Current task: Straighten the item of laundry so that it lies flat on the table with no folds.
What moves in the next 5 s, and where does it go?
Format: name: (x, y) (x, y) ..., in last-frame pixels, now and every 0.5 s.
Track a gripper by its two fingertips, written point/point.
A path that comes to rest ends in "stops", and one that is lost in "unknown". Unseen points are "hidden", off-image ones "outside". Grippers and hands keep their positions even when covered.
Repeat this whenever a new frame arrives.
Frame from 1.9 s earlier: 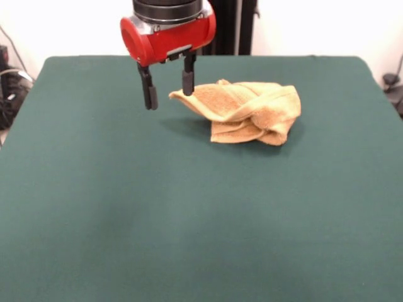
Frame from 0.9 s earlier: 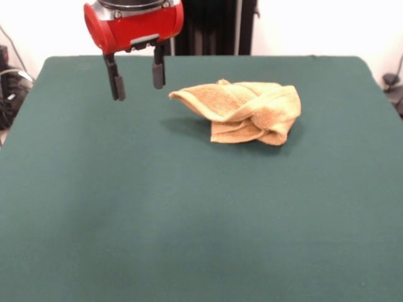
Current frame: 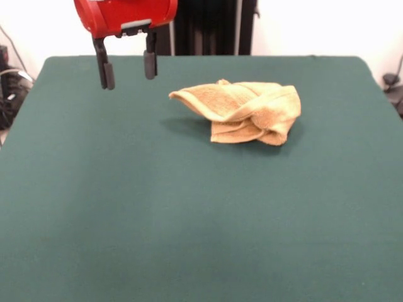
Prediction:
red robot gripper with black fingers: (108, 88)/(150, 78) (109, 82)/(150, 73) (118, 83)/(158, 73) (131, 84)/(169, 73) (138, 80)/(174, 69) (143, 79)/(179, 68) (151, 81)/(186, 70) (162, 86)/(195, 74) (164, 90)/(198, 78) (162, 92)/(194, 80) (156, 93)/(189, 82)

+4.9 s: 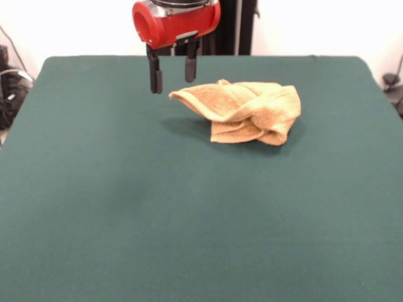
red robot gripper with black fingers: (157, 93)/(190, 81) (156, 95)/(188, 84) (161, 100)/(193, 88) (165, 104)/(197, 93) (166, 104)/(197, 92) (166, 102)/(198, 90) (169, 98)/(200, 87) (178, 98)/(207, 86) (182, 97)/(210, 86) (178, 98)/(207, 86) (174, 101)/(202, 89)

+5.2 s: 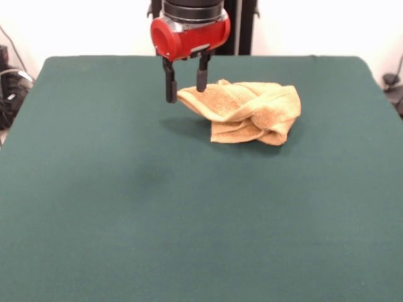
red robot gripper with black fingers: (172, 102)/(201, 91) (170, 104)/(200, 94) (171, 106)/(201, 96) (169, 104)/(198, 93) (176, 99)/(203, 89) (181, 96)/(207, 86) (187, 101)/(212, 90) (184, 103)/(210, 92) (182, 102)/(207, 92) (183, 106)/(208, 96) (182, 111)/(207, 100)

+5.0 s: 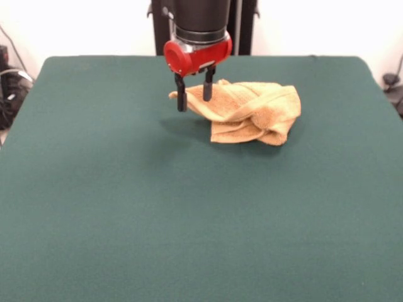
red robot gripper with black fingers: (182, 111)/(207, 100) (183, 111)/(208, 101) (189, 113)/(212, 102) (195, 115)/(217, 104) (198, 119)/(220, 107) (199, 121)/(221, 109) (195, 126)/(217, 114) (190, 135)/(213, 122) stops

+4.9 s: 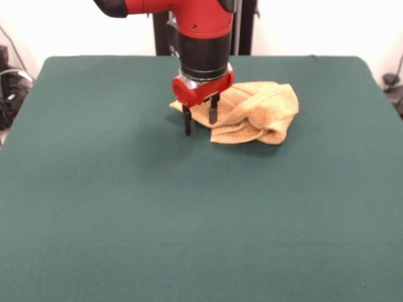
red robot gripper with black fingers: (190, 135)/(213, 123) (197, 135)/(219, 123) (200, 137)/(222, 124) (198, 136)/(220, 125) (198, 136)/(220, 124) (201, 135)/(222, 124) (202, 135)/(223, 124) (203, 136)/(224, 124) (201, 137)/(223, 126) stops

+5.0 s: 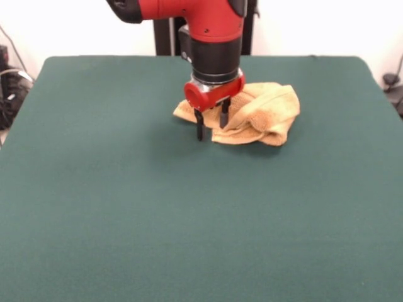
red robot gripper with black fingers: (201, 140)/(224, 128) (201, 139)/(224, 128) (216, 133)/(224, 130) (216, 133)/(224, 130) (216, 133)/(224, 130) (216, 133)/(224, 129) (217, 133)/(224, 129) (217, 133)/(224, 129) (218, 130)/(225, 126) (217, 124)/(225, 121) (216, 120)/(224, 117)

